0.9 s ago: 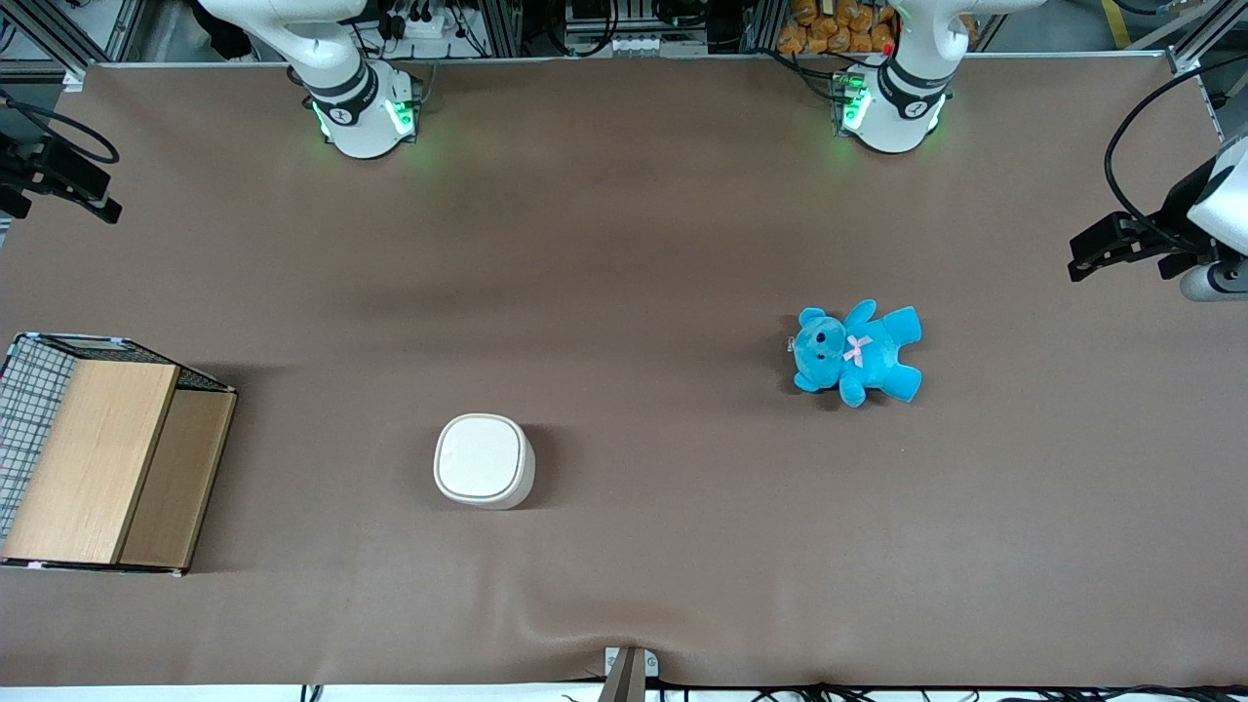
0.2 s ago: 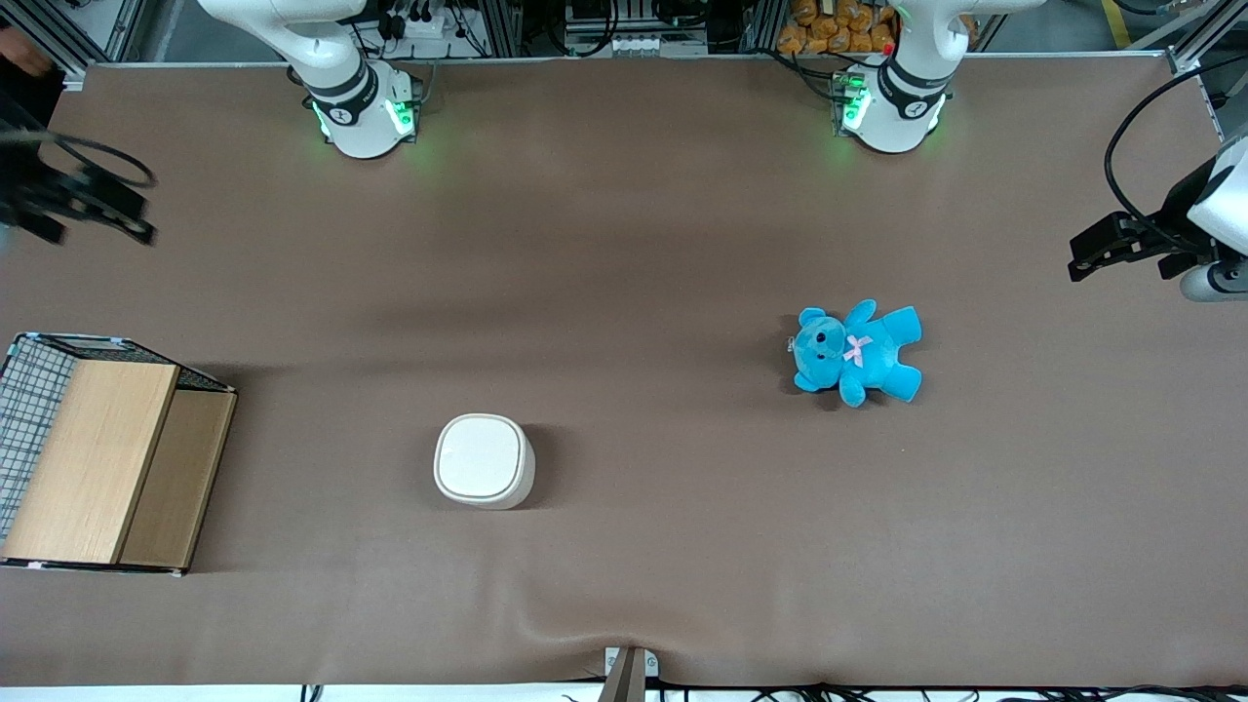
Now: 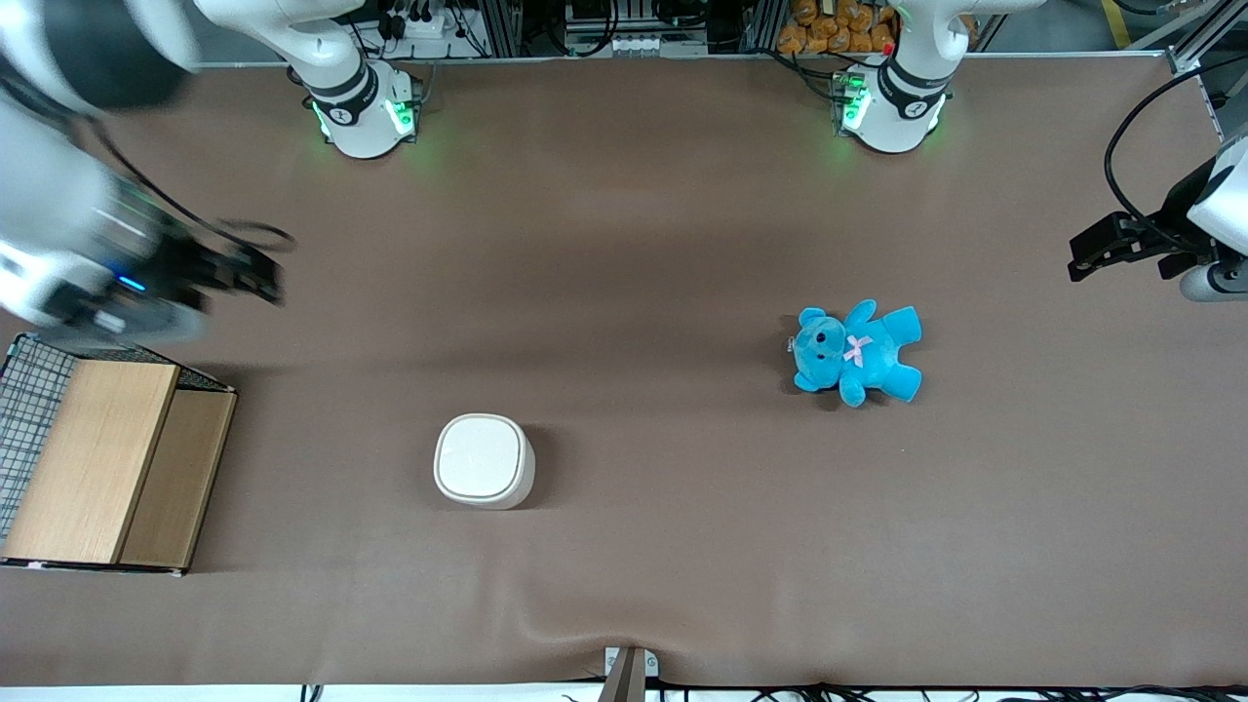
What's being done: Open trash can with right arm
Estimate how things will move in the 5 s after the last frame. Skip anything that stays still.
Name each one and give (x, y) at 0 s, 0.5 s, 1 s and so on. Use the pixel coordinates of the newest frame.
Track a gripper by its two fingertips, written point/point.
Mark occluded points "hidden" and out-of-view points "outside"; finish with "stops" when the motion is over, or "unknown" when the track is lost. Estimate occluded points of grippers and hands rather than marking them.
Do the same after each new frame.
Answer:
gripper: (203, 302)/(274, 294) (388, 384)/(399, 382) (421, 421)/(422, 421) (454, 450)/(454, 450) (458, 453)/(458, 453) (455, 456)/(455, 456) (350, 430)/(361, 430) (197, 341)/(263, 344) (39, 218)/(120, 226) (29, 208)/(109, 218) (26, 200)/(109, 209)

